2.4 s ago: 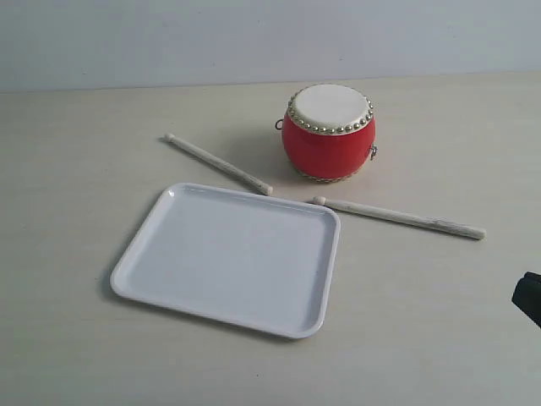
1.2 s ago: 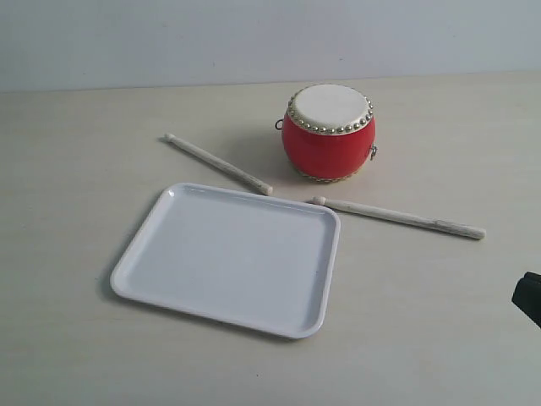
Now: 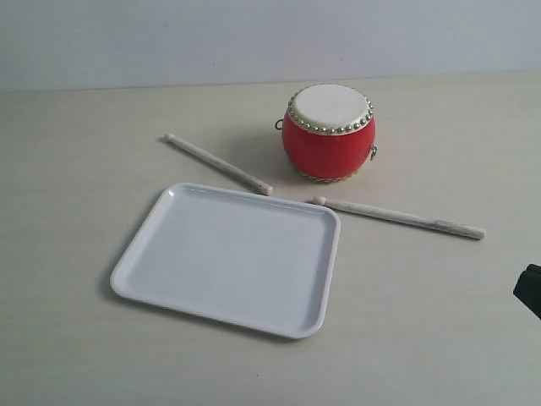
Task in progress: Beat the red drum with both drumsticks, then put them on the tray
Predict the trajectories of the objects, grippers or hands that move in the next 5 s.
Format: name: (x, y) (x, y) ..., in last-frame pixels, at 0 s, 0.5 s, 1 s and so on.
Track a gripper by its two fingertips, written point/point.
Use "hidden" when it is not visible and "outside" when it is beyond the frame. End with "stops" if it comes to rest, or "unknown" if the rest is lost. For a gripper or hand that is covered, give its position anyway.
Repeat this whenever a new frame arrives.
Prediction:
robot's right gripper: (523, 282)/(523, 281) (523, 281)/(523, 280) (528, 267)/(529, 267) outside (532, 259)/(532, 259) outside outside outside (512, 17)/(512, 17) outside (474, 141)/(474, 141)

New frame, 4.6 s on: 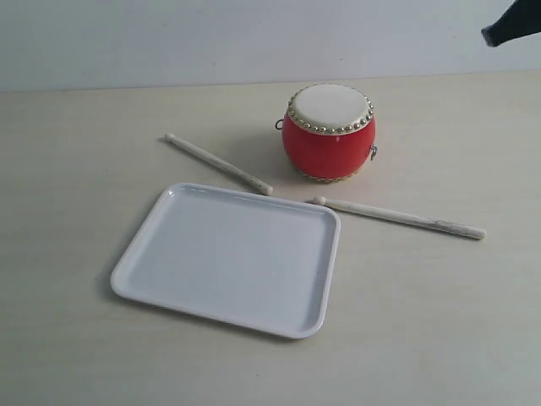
wooden drumstick: (399, 217) (399, 217) (399, 217) (399, 217) (399, 217) (399, 217) (398, 216) (396, 213) (396, 213) (398, 210) (401, 203)
robot's right gripper: outside (484, 160)/(484, 159) (456, 188)/(457, 188) (443, 202)/(446, 190) (447, 222)/(450, 202) (440, 224)/(443, 204) (432, 241)/(435, 222) (429, 235)/(432, 215) (424, 226)/(428, 206) (424, 231)/(427, 211) (425, 230)/(427, 220)

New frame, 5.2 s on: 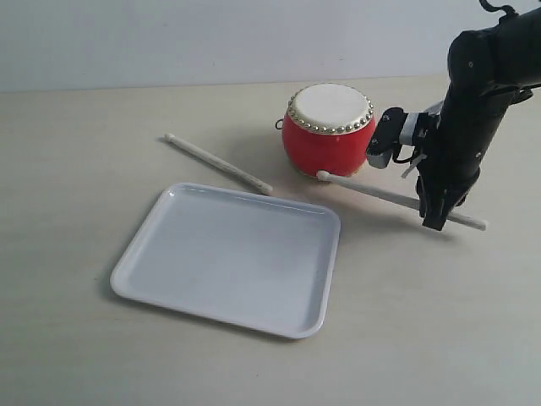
wooden drumstick: (402, 200) (387, 153) (284, 78) (265, 66) (249, 53) (215, 68) (187, 81) (180, 81) (176, 83) (175, 81) (175, 79)
robot's left gripper: outside outside outside outside (28, 18)/(29, 17) (143, 71)/(157, 74) (177, 83)/(191, 93) (193, 87)/(209, 99) (192, 75)/(203, 82) (197, 75)/(202, 78) (196, 73)/(201, 75)
robot's right gripper: (428, 219)/(431, 209) (410, 181)/(415, 172) (291, 115)/(296, 111) (255, 111)/(258, 104) (251, 94)/(254, 88) (215, 109)/(220, 105) (195, 128)/(201, 125) (183, 122)/(188, 118) (180, 121)/(185, 118) (180, 119)/(185, 116) (179, 117)/(184, 114)

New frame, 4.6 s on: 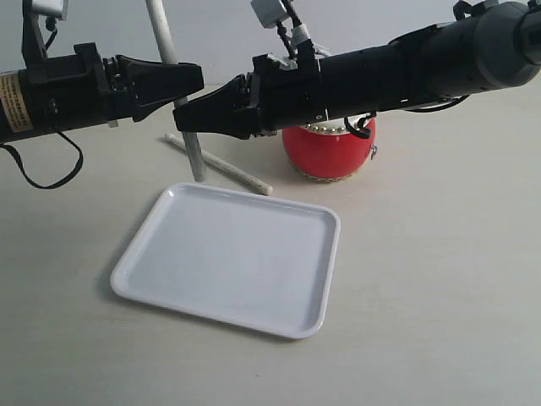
wooden drumstick: (175, 80) (175, 78) (172, 77) (155, 75) (124, 73) (94, 74) (64, 74) (46, 74) (46, 74) (46, 74) (46, 82)
wooden drumstick: (218, 164) (218, 164) (218, 164) (218, 164) (218, 164) (218, 164) (218, 164) (218, 164) (218, 164) (218, 164) (216, 88)
robot's left gripper: (197, 75)/(202, 78) (196, 72)/(201, 74) (197, 68)/(201, 70) (196, 66)/(200, 67) (133, 62)/(137, 61) (77, 76)/(86, 76) (67, 75)/(76, 75) stops
robot's right gripper: (179, 119)/(184, 116) (178, 116)/(183, 113) (175, 112)/(180, 110) (156, 113)/(162, 111) (150, 150)/(173, 138) (217, 88)/(249, 71) (212, 159)/(237, 137) (209, 168)/(231, 147) (224, 178)/(246, 156) (224, 183)/(240, 168) (216, 110)/(225, 103)

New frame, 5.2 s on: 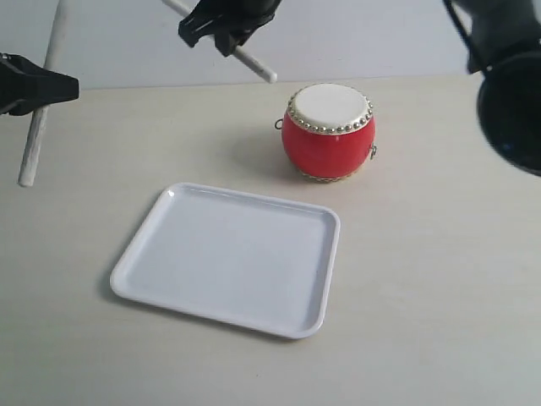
wooden drumstick: (46, 87) (96, 86) (134, 95) (172, 104) (218, 137) (242, 119) (244, 118) (251, 112) (257, 106) (262, 117) (267, 140)
wooden drumstick: (216, 36) (324, 71) (360, 90) (397, 109) (437, 128) (419, 138) (388, 173) (391, 150) (394, 127) (396, 109) (399, 94)
robot's left gripper: (68, 89)/(77, 89) (118, 90)/(127, 91) (33, 24)/(48, 30) (166, 113)/(177, 120) (223, 147)/(232, 153) (245, 128)/(254, 134) (248, 124)/(257, 130) (256, 132)/(265, 137) (262, 161)/(270, 166) (258, 91)/(267, 96) (268, 154)/(277, 159)
robot's right gripper: (227, 51)/(237, 45) (337, 90)/(346, 86) (389, 43)/(400, 35) (403, 118)/(414, 110) (443, 149)/(456, 141) (424, 160)/(437, 154) (393, 192)/(405, 188) (400, 126)/(413, 122) (417, 90)/(431, 85) (384, 207)/(395, 204) (398, 131)/(411, 128)

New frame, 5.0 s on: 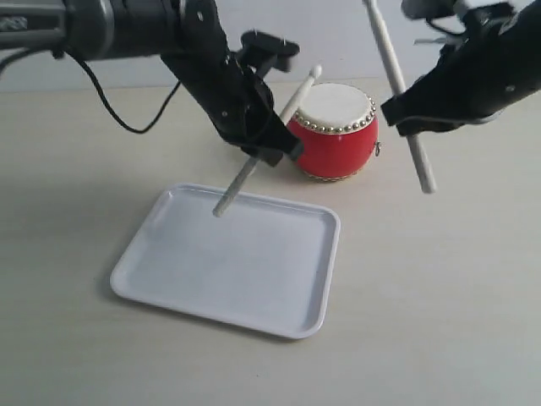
wooden drumstick: (267, 140) (264, 168) (267, 122) (271, 144) (265, 190) (256, 83) (233, 71) (117, 65) (0, 59) stops
wooden drumstick: (399, 94) (418, 77) (385, 163) (404, 107) (456, 37) (377, 172) (387, 104) (317, 133) (247, 162) (244, 207) (248, 221)
robot's left gripper: (268, 154)/(277, 159) (264, 191)/(272, 196) (266, 125)/(275, 130) (270, 145)/(279, 150) (268, 204)/(275, 208) (263, 108)/(272, 113) (249, 82)/(259, 87) (116, 67)/(129, 73) (18, 39)/(32, 44) stops
robot's right gripper: (398, 131)/(411, 128) (409, 90)/(423, 87) (381, 213)/(392, 210) (393, 160)/(405, 156) (440, 48)/(456, 45) (378, 192)/(390, 190) (384, 146)/(396, 143) (313, 147)/(323, 141) (274, 183)/(280, 173) (268, 222)/(272, 212) (271, 239)/(275, 229)

